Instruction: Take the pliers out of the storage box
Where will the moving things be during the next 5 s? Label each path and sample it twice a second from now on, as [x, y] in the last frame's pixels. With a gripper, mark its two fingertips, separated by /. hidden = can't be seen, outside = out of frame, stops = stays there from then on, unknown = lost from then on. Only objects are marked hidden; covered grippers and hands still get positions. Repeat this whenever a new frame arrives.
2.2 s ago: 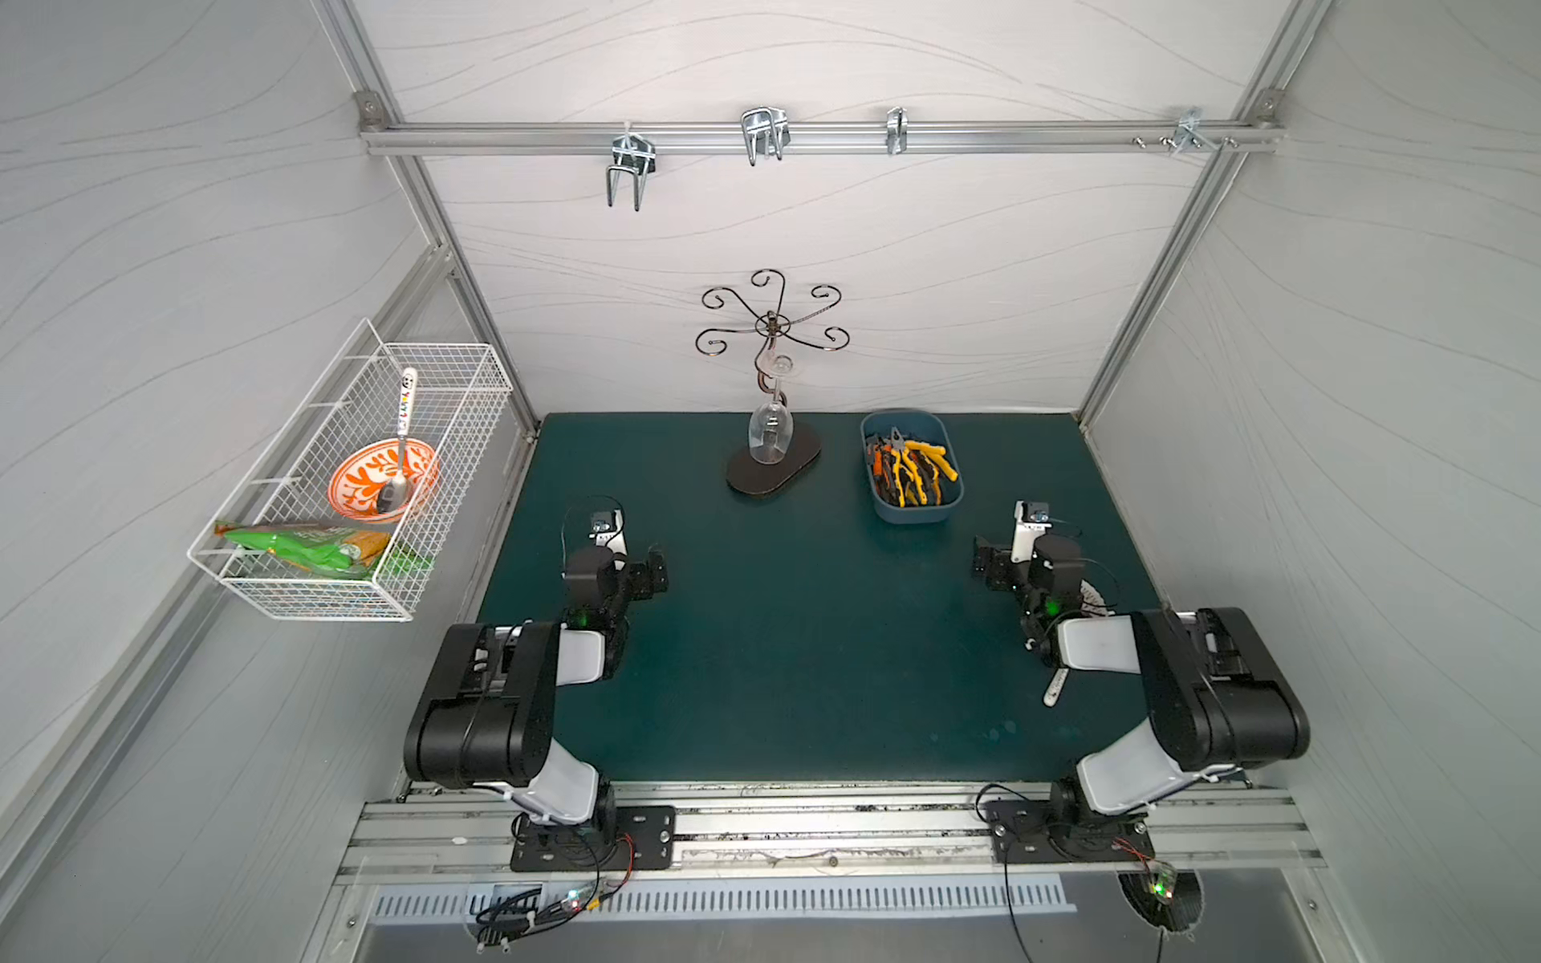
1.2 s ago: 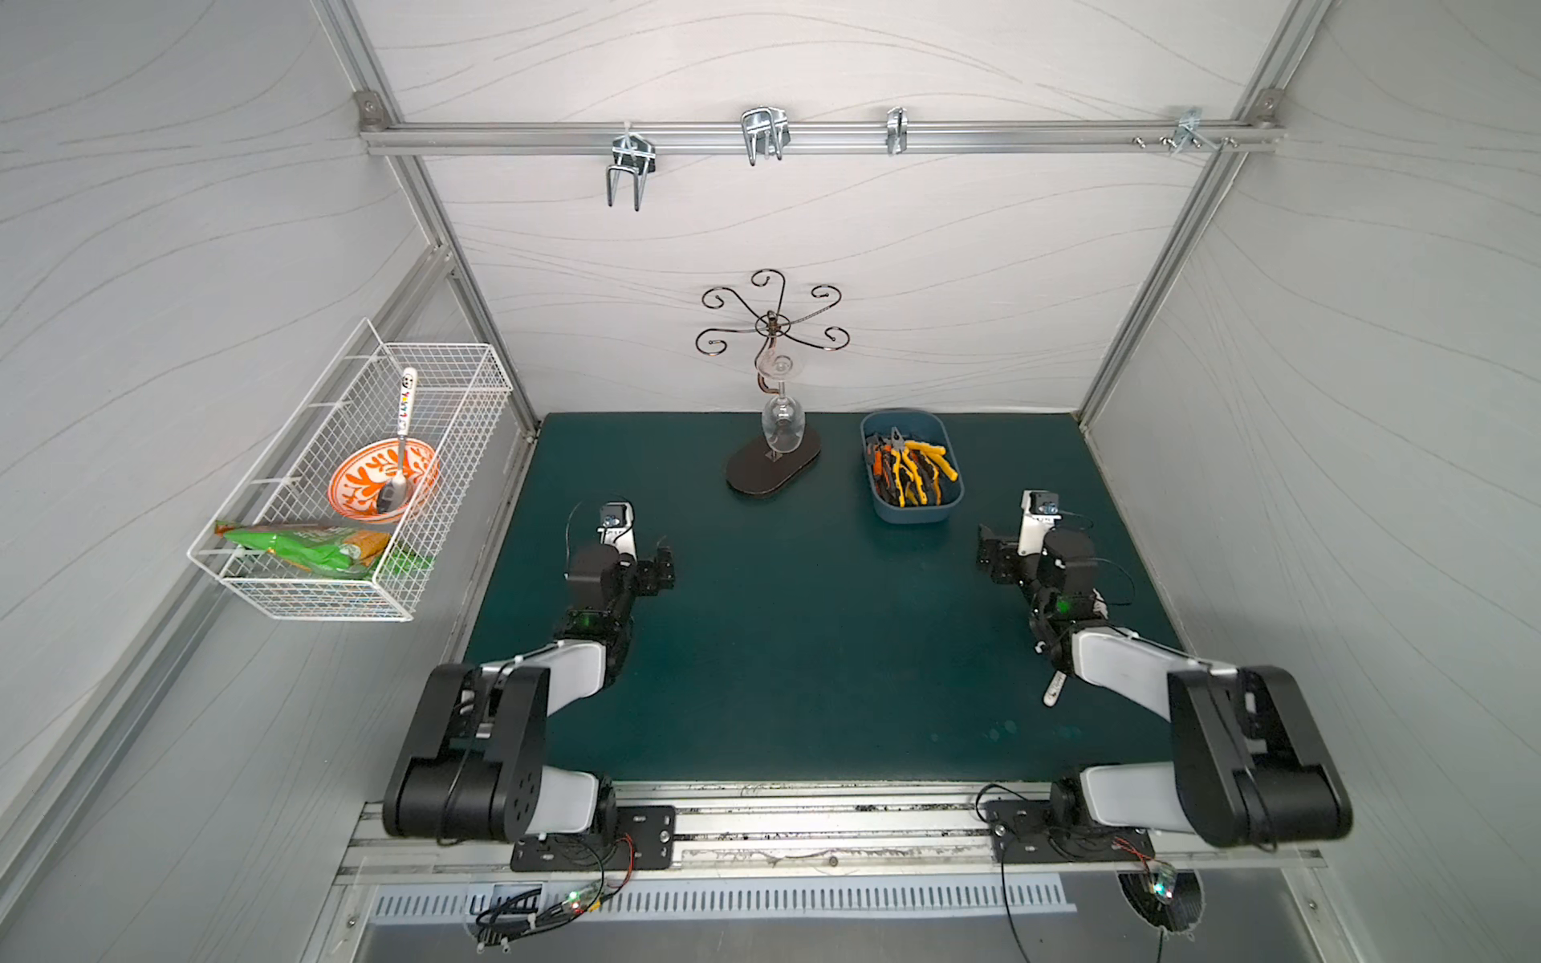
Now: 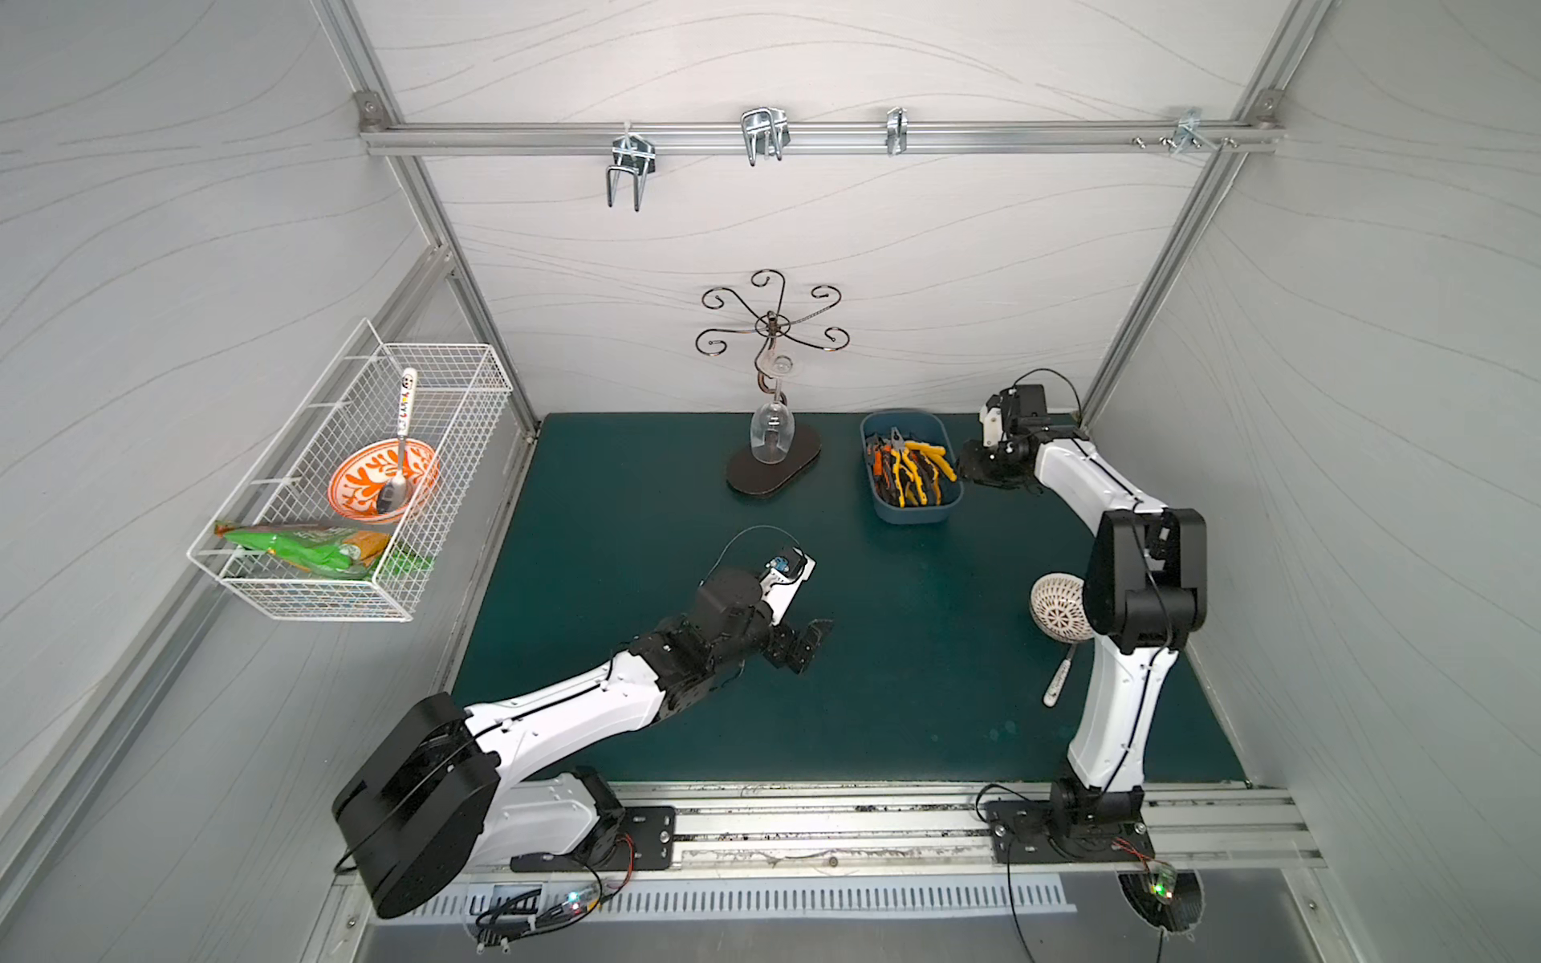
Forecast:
blue storage box: [910, 465] [910, 465] [910, 466] [919, 494] [931, 530] stops
yellow long-nose pliers: [905, 469] [905, 469] [905, 471] [912, 499] [921, 537] [925, 549] [925, 549] [925, 549] [925, 549] [927, 549] [935, 541]
yellow combination pliers: [927, 462] [927, 462] [927, 464] [935, 490] [948, 527] [954, 539] [954, 539] [954, 539] [954, 539] [955, 538] [958, 528]
orange and black pliers: [905, 477] [905, 477] [905, 478] [914, 506] [926, 543] stops
left gripper: [831, 624]/[807, 667] [833, 624]/[809, 667] [833, 624]/[809, 667] [829, 622]/[804, 668] [816, 622]/[788, 672] [800, 629]/[771, 682] [797, 631]/[770, 685] [801, 628]/[774, 681] stops
right gripper: [961, 450]/[961, 477] [949, 438]/[955, 455] [948, 444]/[955, 454] [959, 476]/[966, 483] [958, 497]/[964, 516] [913, 490]/[921, 516] [874, 480]/[887, 505] [866, 478]/[882, 502] [865, 485]/[883, 504] [870, 494]/[884, 506] [877, 493]/[886, 500]

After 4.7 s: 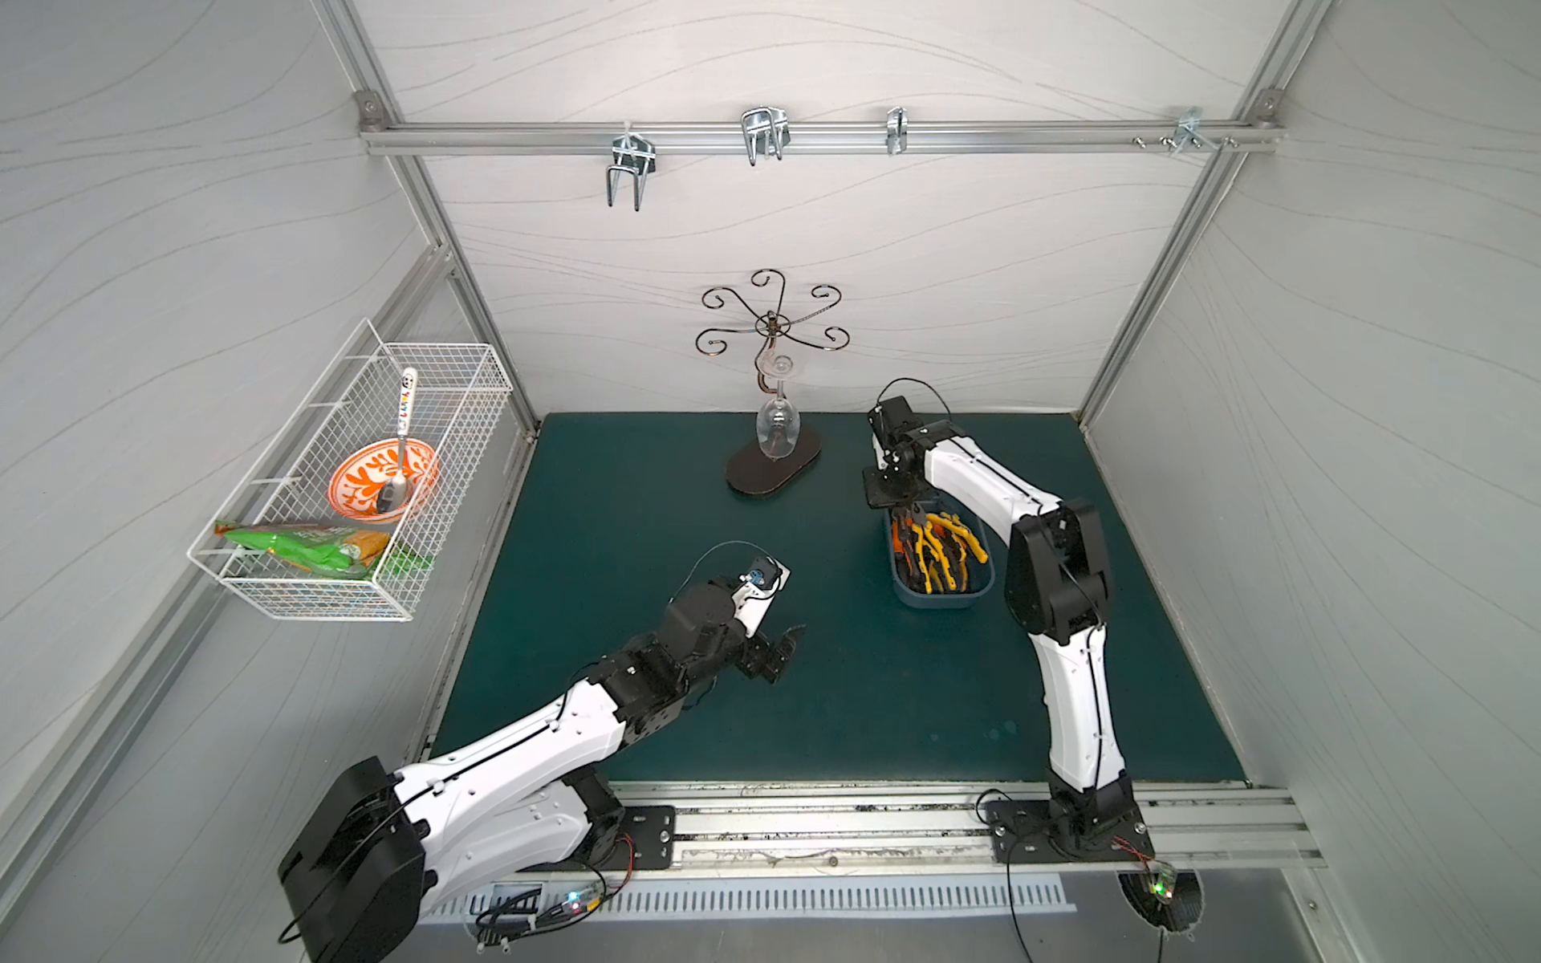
yellow long-nose pliers: [929, 549] [939, 534] [938, 533] [937, 532] [934, 532] [944, 527] [918, 520] [899, 514] [889, 515] [884, 522] [845, 537]
left gripper: [804, 626]/[778, 677] [807, 628]/[780, 677] [813, 622]/[785, 672] [819, 616]/[790, 669] [824, 616]/[797, 667] [831, 599]/[804, 650] [861, 551]/[846, 590] [885, 517]/[877, 545] [889, 513]/[884, 525] [879, 518]/[876, 530] [848, 525]/[840, 537]
right gripper: [874, 498]/[884, 506] [879, 489]/[889, 496] [916, 510]/[925, 528] [944, 530]/[951, 556] [944, 544]/[949, 556] [958, 544]/[963, 556] [931, 549]/[935, 561] [912, 550]/[914, 562] [905, 549]/[908, 563] [896, 544]/[901, 578] [893, 590]/[913, 624]

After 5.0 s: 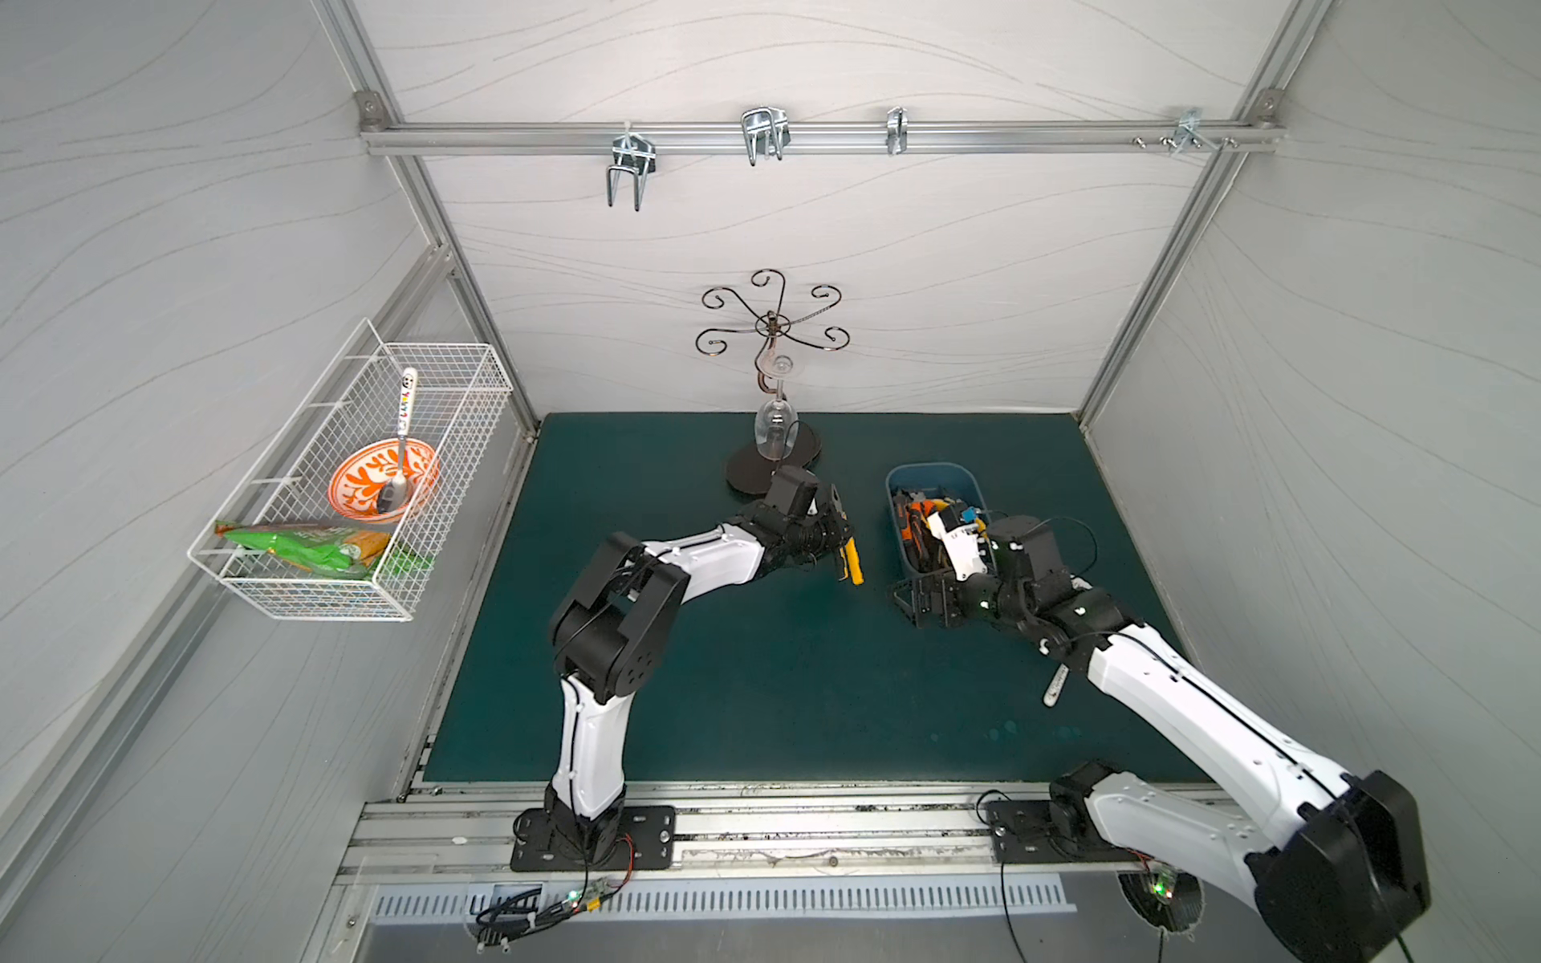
left gripper: [848, 525]/[840, 537] [860, 527]/[851, 537] [869, 521]/[852, 538] [856, 512]/[843, 541] [840, 525]/[836, 559] [857, 602]/[843, 638] [843, 602]/[819, 648] stops
right gripper: [893, 590]/[913, 624] [893, 592]/[913, 627] [895, 591]/[914, 627] [913, 558]/[924, 594] [937, 513]/[941, 549] [963, 486]/[973, 513] [954, 496]/[970, 515] [964, 508]/[976, 520] stops

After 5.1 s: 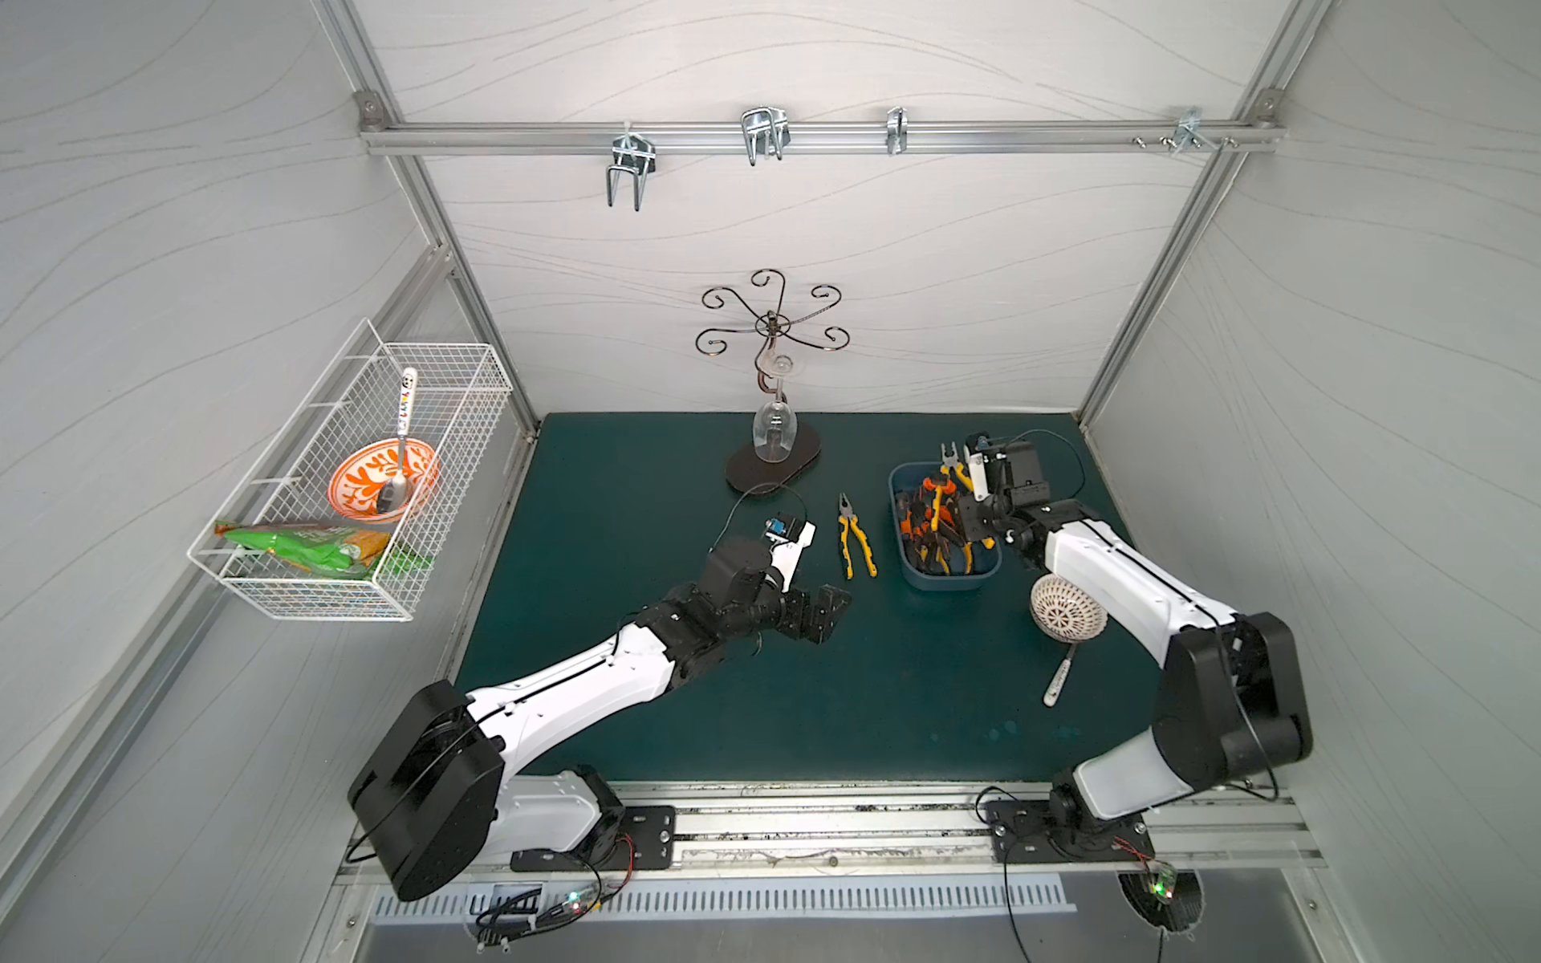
yellow combination pliers: [956, 491] [968, 518] [968, 518] [968, 518] [946, 505] [956, 480] [963, 478] [960, 486] [958, 484] [939, 487] [898, 502]
left gripper: [848, 595]/[828, 640] [850, 595]/[831, 640] [852, 597]/[831, 640] [852, 597]/[831, 640] [852, 597]/[831, 640] [852, 595]/[831, 638] [850, 593]/[831, 636] [850, 590]/[831, 636] [843, 562]/[832, 602] [848, 516]/[845, 552] [860, 504]/[854, 537]
right gripper: [966, 513]/[975, 522] [968, 501]/[980, 525] [961, 472]/[975, 498] [954, 486]/[970, 509] [946, 513]/[957, 524] [963, 508]/[973, 514] [976, 496]/[983, 503] [976, 494]/[983, 501] [982, 494]/[988, 502] [970, 501]/[974, 510] [931, 515]/[936, 525]

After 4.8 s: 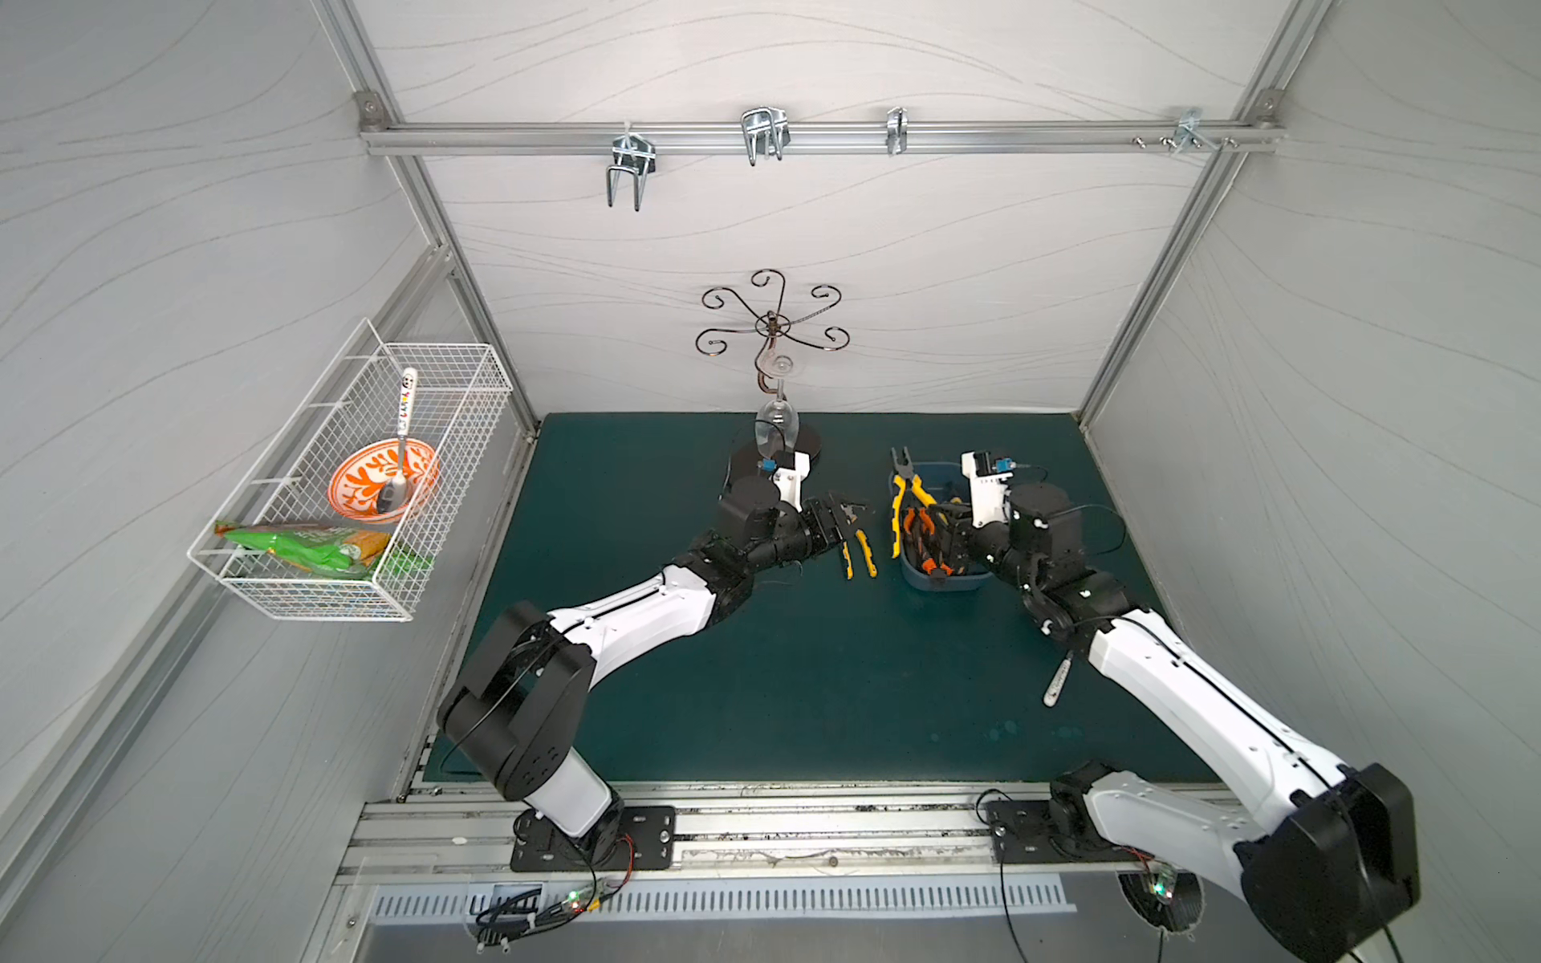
yellow combination pliers: [910, 498] [881, 509] [869, 513] [869, 511] [849, 524] [815, 548] stops
left gripper: [857, 506]/[852, 539] [864, 502]/[858, 534] [865, 505]/[860, 526] [864, 507]/[860, 520] [847, 515]/[840, 527] [817, 530]/[808, 542] [817, 532]/[808, 544] [818, 522]/[800, 540] [814, 511]/[797, 539] [822, 529]/[816, 564] [829, 545]/[826, 580]
right gripper: [944, 510]/[949, 520] [913, 522]/[916, 532] [899, 526]/[901, 538] [894, 521]/[895, 547] [878, 534]/[888, 569] [858, 561]/[883, 599] [851, 573]/[880, 610] [860, 571]/[883, 607] [899, 540]/[911, 577] [944, 516]/[949, 550] [953, 530]/[961, 557]

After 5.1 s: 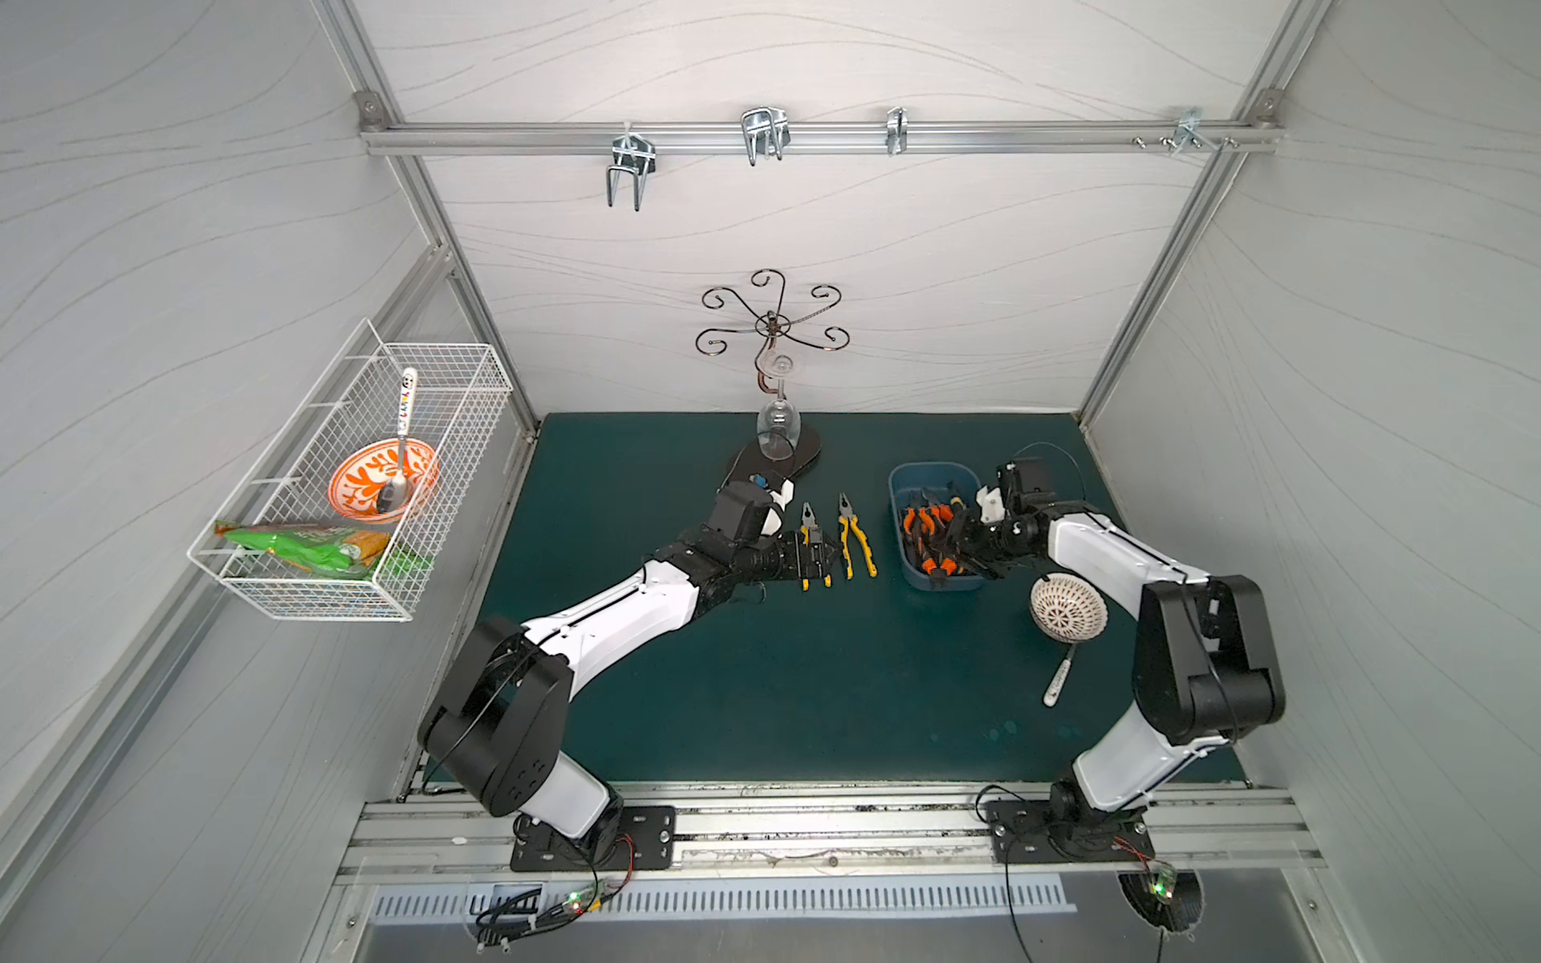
orange and black pliers: [939, 544] [939, 544] [899, 556] [858, 568] [824, 580] [821, 587] [828, 556] [840, 515] [844, 501] [832, 532] [826, 549]
left gripper: [828, 544]/[826, 578] [828, 544]/[826, 578] [823, 543]/[816, 578] [818, 542]/[806, 578] [811, 542]/[797, 578] [816, 534]/[802, 566] [819, 515]/[811, 542] [814, 488]/[817, 511] [816, 481]/[820, 495] [817, 520]/[816, 530] [816, 547]/[814, 557]
right gripper: [951, 534]/[961, 561] [951, 542]/[956, 554] [910, 549]/[915, 560] [869, 557]/[874, 567] [831, 566]/[836, 575] [831, 571]/[836, 580] [857, 537]/[860, 549] [866, 509]/[865, 520] [868, 498]/[867, 509] [858, 516]/[860, 536] [853, 526]/[855, 554]

